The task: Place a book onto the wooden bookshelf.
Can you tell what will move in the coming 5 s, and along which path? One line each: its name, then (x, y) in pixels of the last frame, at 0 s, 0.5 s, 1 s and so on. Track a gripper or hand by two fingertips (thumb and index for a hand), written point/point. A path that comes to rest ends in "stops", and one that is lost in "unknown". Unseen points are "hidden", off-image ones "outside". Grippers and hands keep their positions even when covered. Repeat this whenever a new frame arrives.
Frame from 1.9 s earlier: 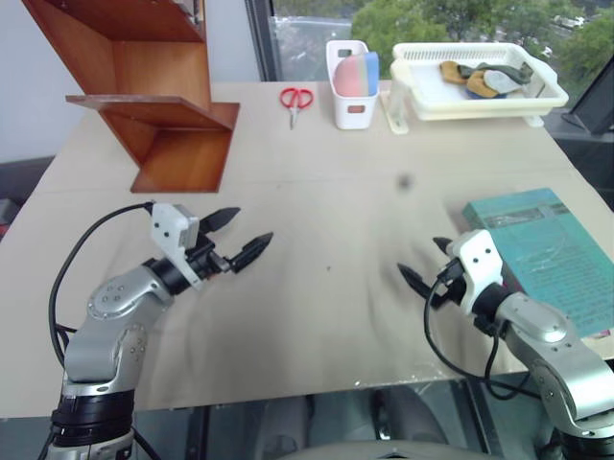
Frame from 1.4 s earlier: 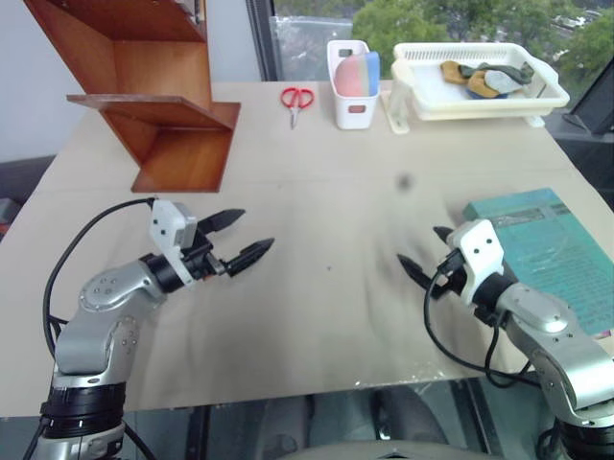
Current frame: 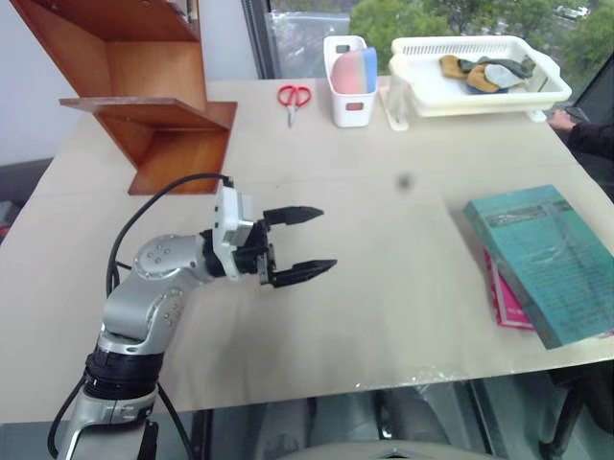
teal book: (547, 264) (547, 264) (531, 262) (493, 260) (454, 263) (453, 267) (451, 270) (446, 269) (432, 256) (434, 247) (436, 247)
pink book: (542, 267) (544, 269) (533, 267) (497, 261) (459, 263) (458, 265) stops
left gripper: (324, 212)/(338, 261) (319, 210)/(335, 258) (312, 209)/(329, 257) (308, 212)/(324, 260) (306, 222)/(318, 273) (308, 225)/(318, 276) (310, 228)/(318, 279) (312, 231)/(319, 282) (315, 235)/(324, 283) (322, 233)/(337, 274) (345, 235)/(362, 258)
right gripper: outside outside (584, 250)/(584, 255) (538, 241)/(538, 247) (493, 232)/(493, 238) (498, 233)/(499, 238) (503, 233)/(504, 238) (483, 252)/(485, 256) (441, 253)/(442, 257) (443, 233)/(438, 243) (493, 262)/(463, 306)
human hand: (555, 112)/(548, 122) (561, 117)/(556, 123) (601, 139)/(593, 147) outside outside outside outside outside outside outside outside

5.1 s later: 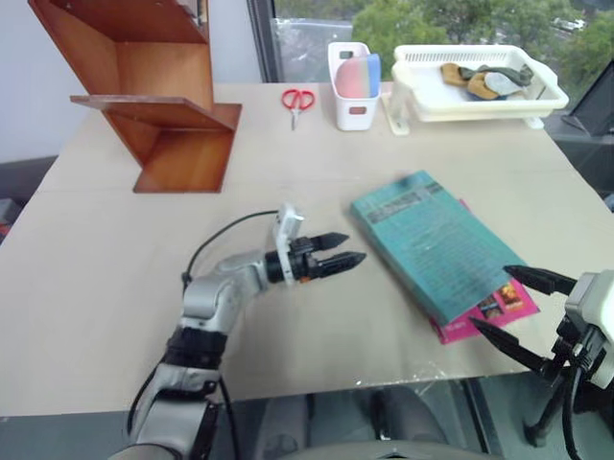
teal book: (436, 247) (439, 247) (441, 246) (443, 245) (444, 243) (443, 243) (442, 243) (442, 242) (424, 226) (331, 145) (306, 42)
pink book: (460, 269) (461, 269) (462, 269) (462, 269) (462, 269) (462, 269) (462, 269) (462, 269) (459, 268) (440, 260) (441, 260)
left gripper: (349, 236)/(366, 255) (374, 237)/(382, 255) (399, 239)/(397, 255) (412, 240)/(405, 254) (406, 240)/(401, 251) (411, 229)/(406, 250) (411, 226)/(406, 248) (403, 225)/(399, 239) (382, 214)/(380, 225) (307, 154)/(305, 163) (256, 60)/(259, 76)
right gripper: (503, 267)/(468, 318) (507, 266)/(470, 315) (512, 265)/(471, 312) (515, 264)/(472, 310) (516, 264)/(473, 310) (518, 260)/(473, 306) (513, 259)/(468, 305) (508, 258)/(465, 303) (500, 256)/(457, 301) (463, 235)/(430, 283) (435, 224)/(410, 270)

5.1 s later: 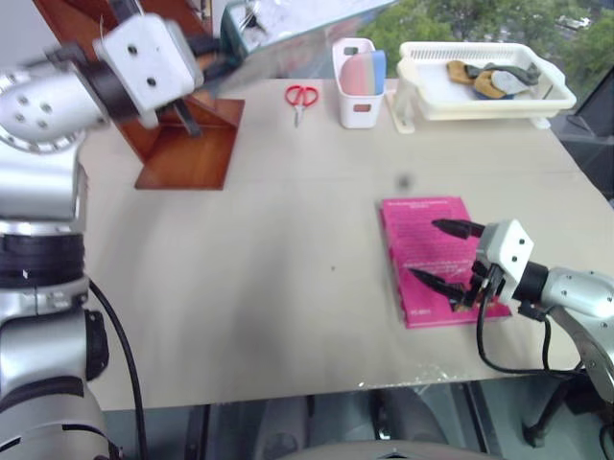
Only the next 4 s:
teal book: (305, 21) (231, 24) (152, 58) (136, 73) (139, 79) (141, 83) (141, 85) (142, 87) (138, 89)
left gripper: (248, 40)/(251, 57) (221, 14)/(221, 35) (171, 40)/(173, 68) (189, 87)/(199, 113) (240, 148)/(262, 169) (279, 206)/(309, 223) (269, 205)/(299, 226) (258, 204)/(290, 228) (253, 216)/(282, 241)
right gripper: (431, 222)/(407, 268) (426, 187)/(400, 237) (426, 136)/(393, 190) (441, 132)/(404, 183) (466, 161)/(430, 204) (505, 186)/(466, 219) (507, 190)/(469, 223) (509, 193)/(472, 226) (539, 211)/(501, 241)

